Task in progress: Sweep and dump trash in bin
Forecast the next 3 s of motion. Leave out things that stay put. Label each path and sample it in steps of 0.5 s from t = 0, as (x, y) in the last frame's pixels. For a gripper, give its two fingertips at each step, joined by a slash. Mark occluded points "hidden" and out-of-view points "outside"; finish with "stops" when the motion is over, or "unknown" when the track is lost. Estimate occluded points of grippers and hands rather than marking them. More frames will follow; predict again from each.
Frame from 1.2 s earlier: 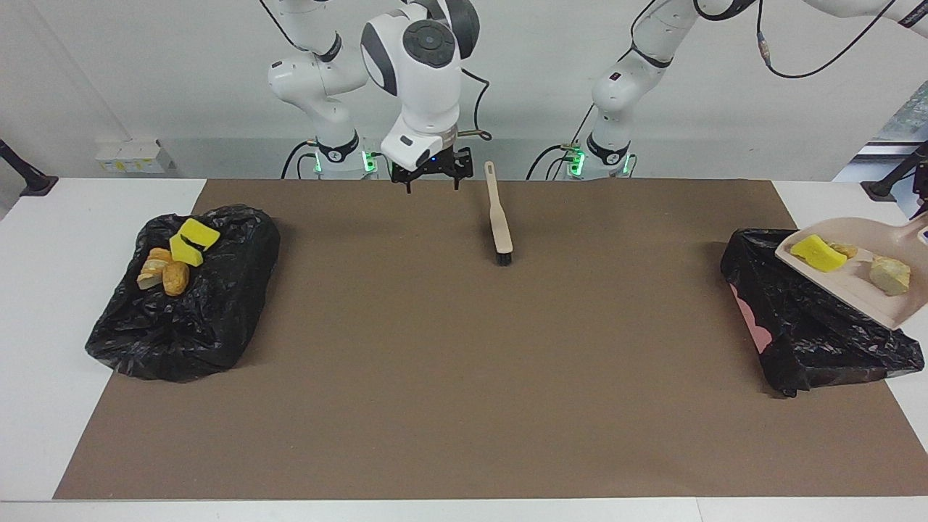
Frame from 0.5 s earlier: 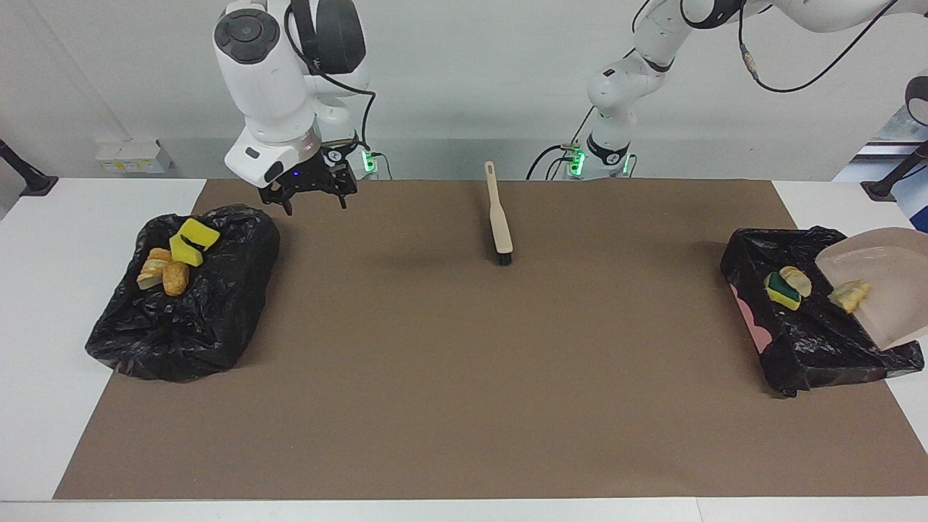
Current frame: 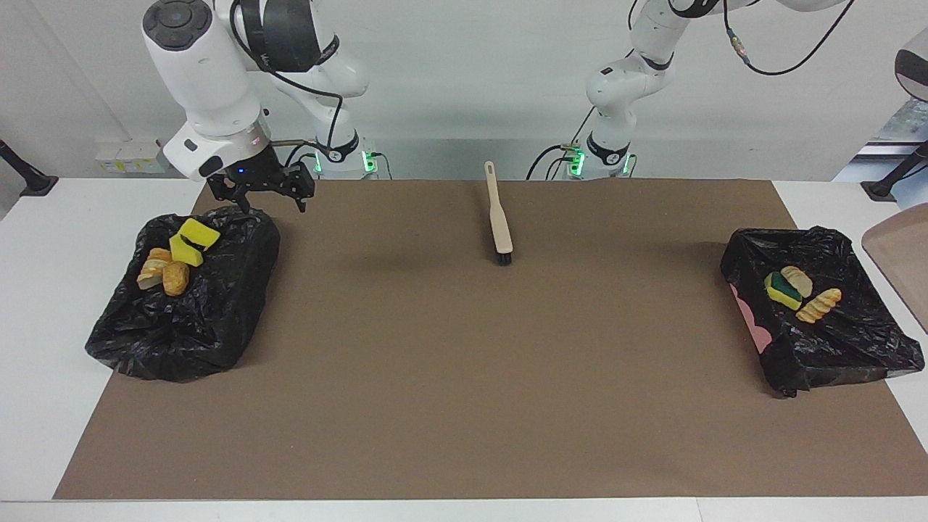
beige dustpan: (919, 264) (829, 295) (716, 339) (623, 359) (535, 377) (526, 373) (526, 373)
robot's left gripper: outside (909, 227)/(927, 238) (736, 265)/(754, 272) (608, 286)/(624, 289) (521, 307)/(536, 308) (508, 307)/(538, 307) (569, 270)/(613, 271)
robot's right gripper: (249, 210)/(301, 209) (214, 207)/(267, 209) stops

